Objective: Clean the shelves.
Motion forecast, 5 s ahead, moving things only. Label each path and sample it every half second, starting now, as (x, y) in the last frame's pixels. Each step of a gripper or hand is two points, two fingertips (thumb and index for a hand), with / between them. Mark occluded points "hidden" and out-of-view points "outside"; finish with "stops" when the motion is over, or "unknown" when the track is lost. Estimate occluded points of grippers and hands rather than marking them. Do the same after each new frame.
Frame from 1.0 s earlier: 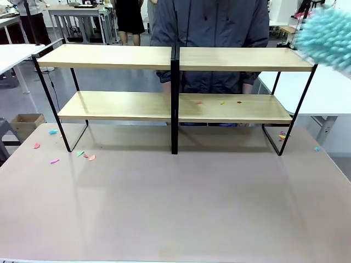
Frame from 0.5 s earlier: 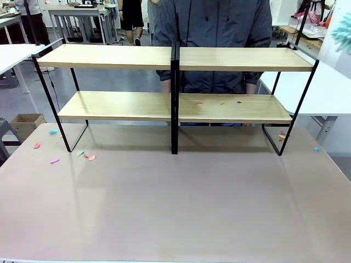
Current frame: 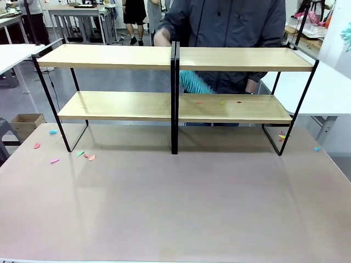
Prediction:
turquoise microfiber duster with light blue handle: (347, 37) (347, 37) (334, 80) (313, 151) (291, 176) (264, 169) (265, 174) (264, 193) (260, 204) stops
teal microfiber duster: (191, 78) (188, 78) (211, 82) (251, 88) (268, 89) (233, 79) (194, 118) hidden hidden hidden hidden
golden brown paper scrap: (239, 102) (239, 102) hidden hidden hidden (288, 144) stops
hand on the left: (172, 53)/(166, 57) (196, 52)/(189, 56) (217, 54)/(211, 59) (237, 59)/(232, 63) (249, 74)/(243, 76) (212, 73)/(208, 77) (181, 101)/(178, 110) (173, 111)/(171, 122) (171, 113)/(168, 124) (171, 112)/(169, 123) (176, 110)/(174, 121)
hand on the right: (243, 108)/(243, 118) (251, 106)/(250, 117) (254, 102)/(253, 113) (255, 97)/(254, 107) (253, 97)/(252, 107) (254, 102)/(253, 112) (250, 112)/(249, 122) (244, 115)/(243, 126) (242, 116)/(242, 126) (242, 115)/(241, 125) (243, 114)/(242, 124)
robot's left gripper: outside outside outside (54, 101)/(66, 118) (74, 155)/(79, 179) stops
robot's right gripper: outside outside outside outside outside (333, 177)/(335, 176) (331, 179)/(339, 168) (348, 177)/outside outside outside outside

